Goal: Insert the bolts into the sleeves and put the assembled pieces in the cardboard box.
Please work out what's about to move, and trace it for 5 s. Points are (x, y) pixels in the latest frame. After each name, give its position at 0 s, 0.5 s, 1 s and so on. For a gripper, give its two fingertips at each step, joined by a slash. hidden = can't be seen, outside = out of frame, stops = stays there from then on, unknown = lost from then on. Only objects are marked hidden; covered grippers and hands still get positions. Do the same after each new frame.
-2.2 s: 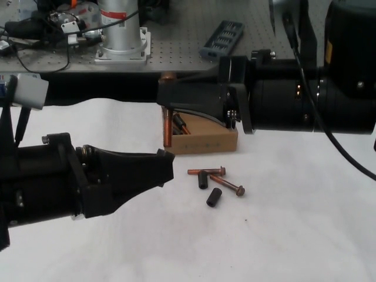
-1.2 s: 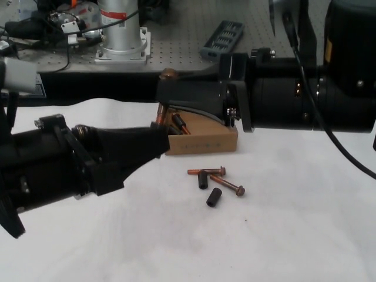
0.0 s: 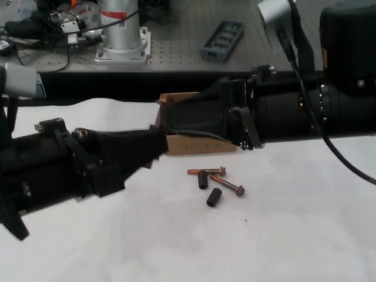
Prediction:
copper bolt: (156, 133) (136, 120) (153, 110) (173, 105) (196, 112) (219, 133) stops
black sleeve: (154, 143) (137, 107) (154, 103) (175, 98) (199, 106) (222, 129) stops
robot's left gripper: (145, 129)/(153, 131) (130, 102)/(139, 105) (152, 95)/(160, 97) (180, 74)/(186, 74) (191, 95)/(202, 94) (202, 98)/(212, 97) (164, 85)/(164, 85) (129, 127)/(129, 127) (62, 220)/(62, 221) (59, 214)/(59, 214) (59, 214)/(59, 214)
robot's right gripper: (163, 123)/(177, 130) (166, 142)/(180, 147) (259, 137)/(269, 141) (297, 128)/(298, 129) (298, 129)/(298, 129) (298, 129)/(298, 129) (299, 136)/(300, 136) (302, 156)/(303, 156) (303, 156)/(304, 157) (304, 155)/(305, 155) (309, 178)/(311, 177)

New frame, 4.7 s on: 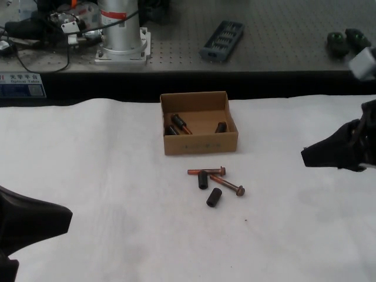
copper bolt: (228, 185) (228, 185) (228, 185) (228, 185) (228, 185) (228, 186) (227, 190) (248, 192) (242, 203) (251, 241) (234, 222)
black sleeve: (203, 180) (203, 180) (203, 180) (203, 180) (203, 180) (200, 180) (193, 180) stops
robot's left gripper: (59, 214)/(59, 214) (59, 214)/(59, 214) (59, 214)/(59, 214) (60, 214)/(61, 215) (74, 211)/(74, 212) (75, 209)/(75, 210) (75, 209)/(75, 210) (77, 197)/(77, 197) (80, 166)/(81, 166) stops
robot's right gripper: (308, 156)/(309, 156) (292, 184)/(303, 176) (235, 168)/(241, 159) (228, 178)/(234, 170) (226, 184)/(232, 176) (225, 194)/(231, 186) (229, 194)/(231, 192) (256, 190)/(257, 188) (249, 204)/(248, 201) (256, 239)/(253, 236) (240, 215)/(237, 213)

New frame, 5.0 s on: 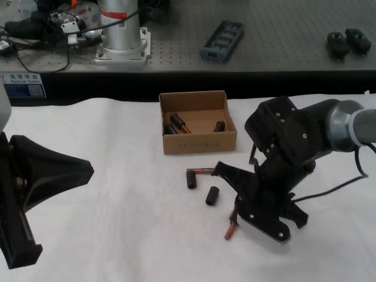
copper bolt: (234, 222) (237, 213) hidden (239, 210) stops
robot's left gripper: (81, 165)/(81, 166) (81, 165)/(81, 166) (81, 165)/(81, 166) (74, 212)/(75, 213) (73, 218)/(73, 219) (73, 218)/(73, 218) (73, 218)/(74, 218) (73, 218)/(74, 218) (73, 218)/(74, 218) (75, 209)/(75, 210) (75, 209)/(75, 210)
robot's right gripper: (240, 215)/(237, 213) (247, 211)/(234, 203) (245, 217)/(234, 204) (225, 177)/(235, 162) (237, 169)/(255, 172) (233, 193)/(250, 197) (232, 202)/(249, 206) (233, 197)/(241, 199) (232, 198)/(243, 200) (234, 200)/(248, 204) (234, 201)/(244, 205)

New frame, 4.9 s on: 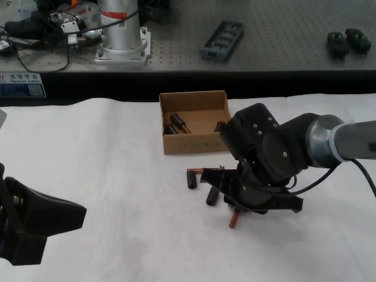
copper bolt: (239, 210) (237, 211) (276, 205) (314, 199) (341, 194) (341, 193) (340, 192) (340, 192) (340, 192) (338, 191) (333, 188)
robot's left gripper: (75, 209)/(75, 210) (75, 209)/(75, 210) (90, 184)/(90, 184) (145, 206)/(151, 207) (177, 172)/(194, 172) (190, 166)/(206, 166) (187, 182)/(203, 183) (185, 176)/(200, 177) (185, 178)/(200, 178) (190, 180)/(199, 180) (195, 193)/(204, 194)
robot's right gripper: (233, 201)/(246, 205) (237, 205)/(240, 206) (252, 199)/(256, 199) (307, 184)/(311, 183) (334, 182)/(338, 181) stops

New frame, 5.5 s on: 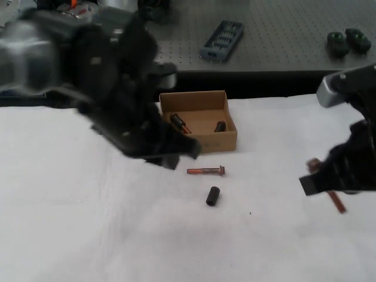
copper bolt: (327, 186) (262, 146) (197, 106) (181, 95) (177, 91) (174, 88) (171, 85) (168, 82) (168, 80) (166, 99) (164, 114)
black sleeve: hidden hidden (165, 165) (167, 160) (168, 153) (167, 145) (165, 137) (162, 127) (159, 122) (160, 127) (161, 130)
robot's left gripper: (174, 155)/(184, 158) (160, 186)/(168, 190) (158, 174)/(165, 179) (158, 154)/(166, 159) (160, 157)/(167, 162) (162, 143)/(169, 147) (161, 142)/(168, 146) (150, 127)/(159, 130) (147, 121)/(155, 124) (148, 126)/(156, 129) (148, 126)/(156, 129)
robot's right gripper: (315, 172)/(318, 171) (248, 112)/(251, 113) (188, 79)/(189, 81) (176, 83)/(178, 85) (174, 70)/(176, 72) (174, 68)/(176, 70) (164, 71)/(166, 73) (167, 64)/(169, 66) (165, 65)/(167, 67) (164, 94)/(166, 95) (164, 105)/(166, 106)

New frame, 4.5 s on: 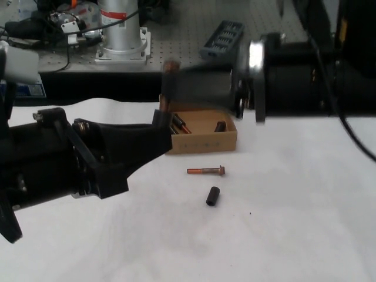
copper bolt: (166, 99) (164, 114) (146, 121) (159, 120) (180, 95) (193, 110) (203, 131) stops
black sleeve: (160, 127) (161, 130) (147, 107) (162, 110) (182, 86) (195, 104) (202, 127) stops
robot's left gripper: (148, 126)/(156, 129) (148, 126)/(156, 129) (138, 111)/(147, 113) (151, 115)/(161, 118) (177, 86)/(184, 87) (195, 102)/(201, 102) (193, 100)/(204, 99) (207, 66)/(207, 66) (150, 88)/(151, 88) (94, 190)/(94, 190) (73, 203)/(73, 203)
robot's right gripper: (164, 94)/(166, 95) (164, 105)/(166, 106) (161, 127)/(174, 135) (204, 133)/(215, 140) (273, 135)/(274, 136) (275, 135)/(276, 135) (275, 135)/(276, 135) (275, 135)/(276, 135) (282, 154)/(283, 155) (291, 181)/(292, 181) (297, 166)/(305, 169)

